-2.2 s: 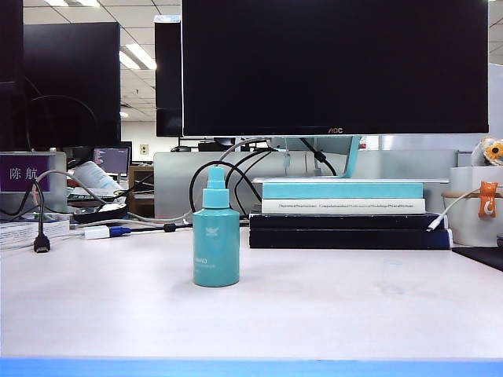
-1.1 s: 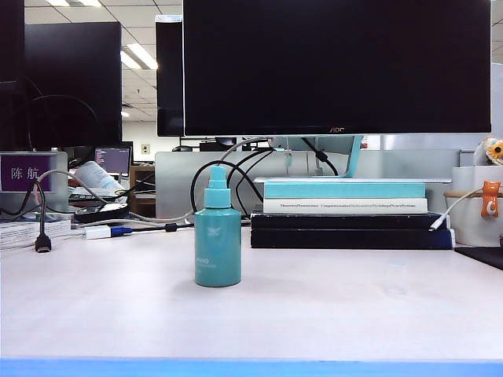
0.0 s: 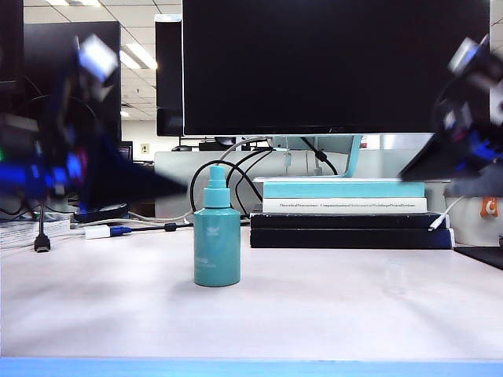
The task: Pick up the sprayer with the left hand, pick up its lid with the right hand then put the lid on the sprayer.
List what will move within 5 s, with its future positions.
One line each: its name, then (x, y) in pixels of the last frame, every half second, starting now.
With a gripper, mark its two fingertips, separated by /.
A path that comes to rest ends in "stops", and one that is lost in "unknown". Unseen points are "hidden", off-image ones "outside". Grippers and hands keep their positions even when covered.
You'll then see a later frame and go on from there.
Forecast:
teal spray bottle: (216, 229) (216, 229) (216, 229) (218, 229) (221, 230) (222, 229) (224, 230) (232, 230) (238, 230) (241, 231) (244, 232)
clear plastic lid: (394, 277) (394, 277) (394, 277) (394, 277) (402, 276) (388, 255) (343, 207) (286, 150) (262, 130) (257, 140) (251, 149)
robot's left gripper: (169, 189)/(188, 192) (190, 210)/(209, 215) (209, 218)/(223, 210) (229, 229)/(241, 220) (232, 237)/(241, 235) (232, 237)/(240, 235) (233, 237)/(240, 236) (239, 242)/(246, 240) (251, 239)/(259, 237) (255, 241)/(262, 237) (259, 241)/(263, 237)
robot's right gripper: (403, 178)/(447, 194) (368, 227)/(412, 241) (380, 256)/(419, 262) (379, 262)/(418, 269) (373, 274)/(395, 280) (375, 270)/(387, 273) (324, 201)/(333, 207) (270, 141)/(278, 150) (235, 125)/(244, 135) (228, 135)/(237, 144) (229, 140)/(238, 149)

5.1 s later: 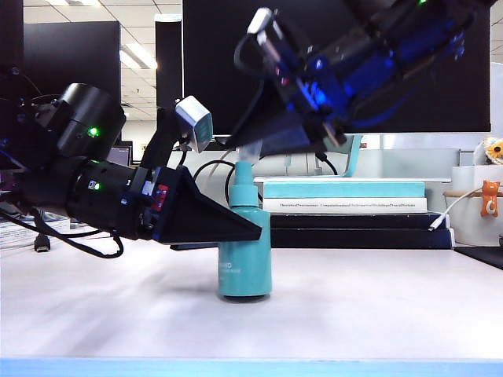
clear plastic lid: (251, 150) (248, 157) (248, 161) (245, 170) (243, 173) (239, 174) stops
robot's left gripper: (259, 241)/(263, 237) (259, 241)/(263, 238) (257, 242)/(263, 240) (257, 241)/(263, 240) (248, 240)/(259, 242) (229, 257)/(255, 257) (147, 187)/(175, 202) (41, 100)/(90, 109) outside outside outside
robot's right gripper: (228, 145)/(238, 154) (226, 154)/(236, 162) (224, 157)/(233, 166) (223, 165)/(241, 181) (222, 159)/(264, 187) (278, 156)/(320, 176) (330, 150)/(373, 169) (394, 15)/(444, 34) outside outside outside

